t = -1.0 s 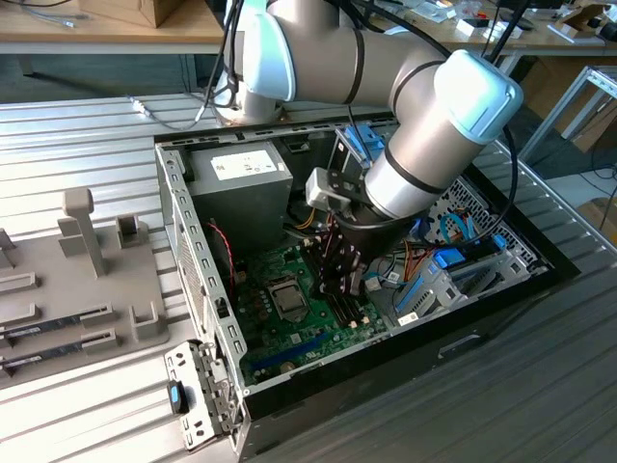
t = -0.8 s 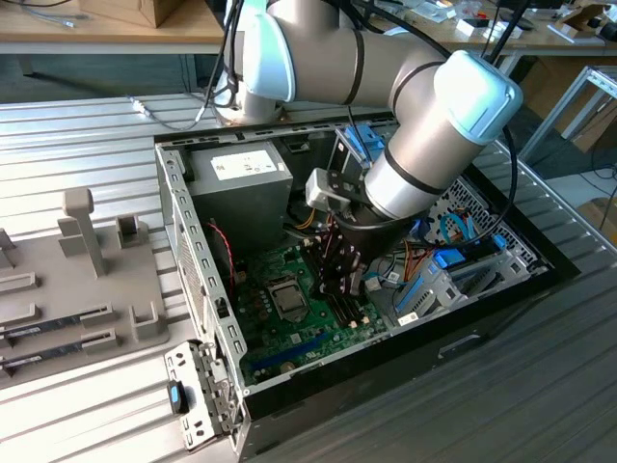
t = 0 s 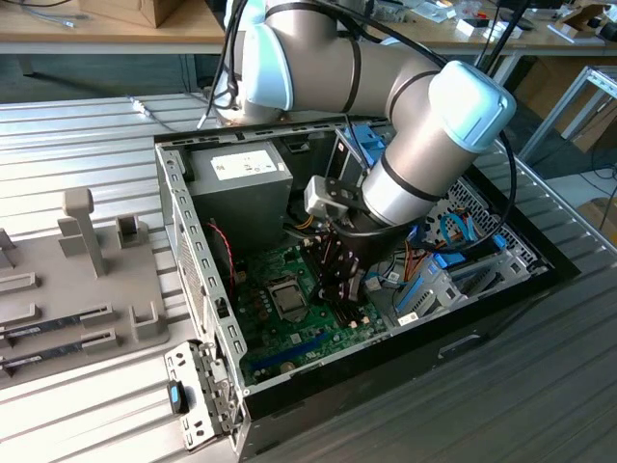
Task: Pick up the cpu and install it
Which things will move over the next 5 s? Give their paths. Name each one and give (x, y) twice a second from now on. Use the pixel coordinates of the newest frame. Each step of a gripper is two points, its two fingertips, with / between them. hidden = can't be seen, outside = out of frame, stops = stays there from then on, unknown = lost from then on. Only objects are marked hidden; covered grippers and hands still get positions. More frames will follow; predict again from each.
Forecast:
gripper: (316, 299)/(316, 299) (316, 301)/(316, 302) (316, 304)/(316, 305) (318, 306)/(318, 307) (324, 307)/(324, 308) (325, 306)/(325, 307) (325, 305)/(325, 305) (317, 308)/(317, 308) (310, 310)/(310, 310) (311, 309)/(311, 309) (312, 305)/(312, 306)

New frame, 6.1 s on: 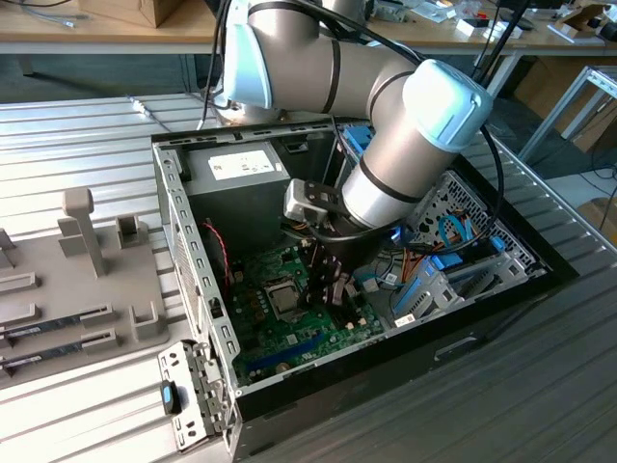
gripper: (303, 304)/(303, 304) (301, 305)/(301, 305) (303, 306)/(303, 307) (308, 306)/(308, 306) (309, 305)/(309, 305) (300, 302)/(300, 302) (296, 301)/(296, 301) (297, 297)/(297, 297) (298, 291)/(298, 291) (298, 281)/(298, 281) (298, 276)/(298, 276)

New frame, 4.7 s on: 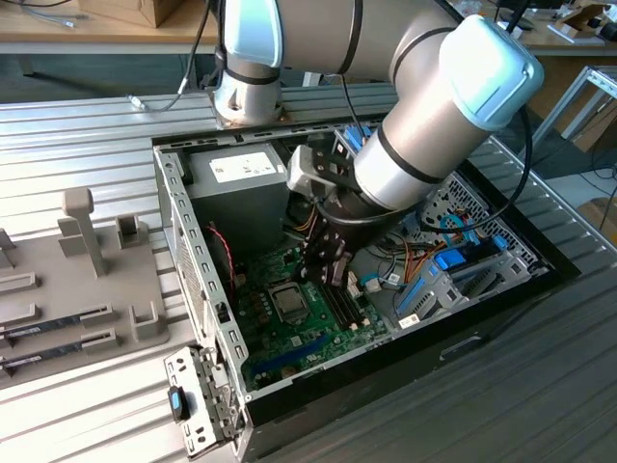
gripper: (298, 278)/(298, 278) (297, 274)/(297, 274) (299, 267)/(299, 267) (302, 264)/(302, 264) (302, 265)/(302, 265) (301, 269)/(301, 269) (302, 270)/(302, 270) (303, 266)/(303, 266) (306, 258)/(306, 259) (316, 258)/(316, 258) (330, 255)/(330, 256)

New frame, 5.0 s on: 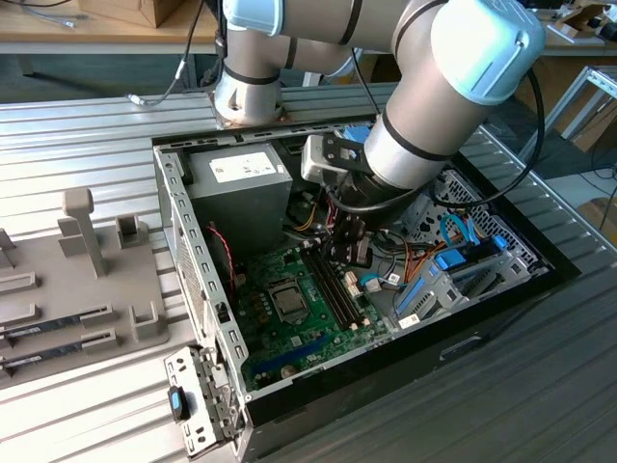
gripper: (330, 255)/(330, 256) (332, 258)/(332, 259) (335, 265)/(335, 265) (329, 260)/(329, 261) (320, 261)/(320, 261) (310, 262)/(310, 262) (302, 266)/(302, 266) (302, 268)/(302, 269) (303, 269)/(303, 270) stops

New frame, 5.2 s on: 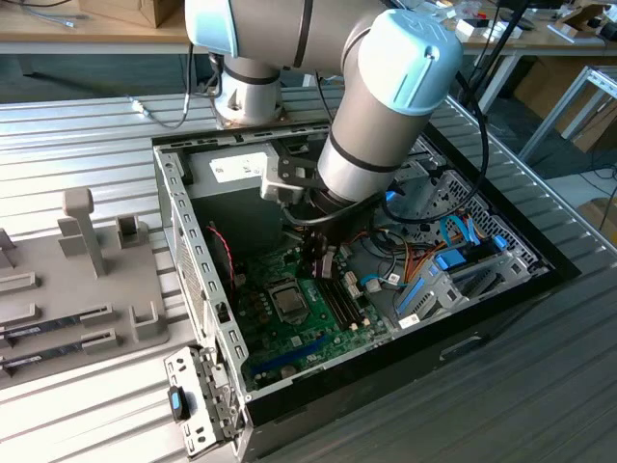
gripper: (305, 274)/(305, 275) (307, 279)/(307, 279) (309, 285)/(309, 285) (310, 290)/(310, 290) (310, 295)/(310, 295) (310, 300)/(310, 301) (313, 301)/(313, 302) (314, 303)/(314, 304) stops

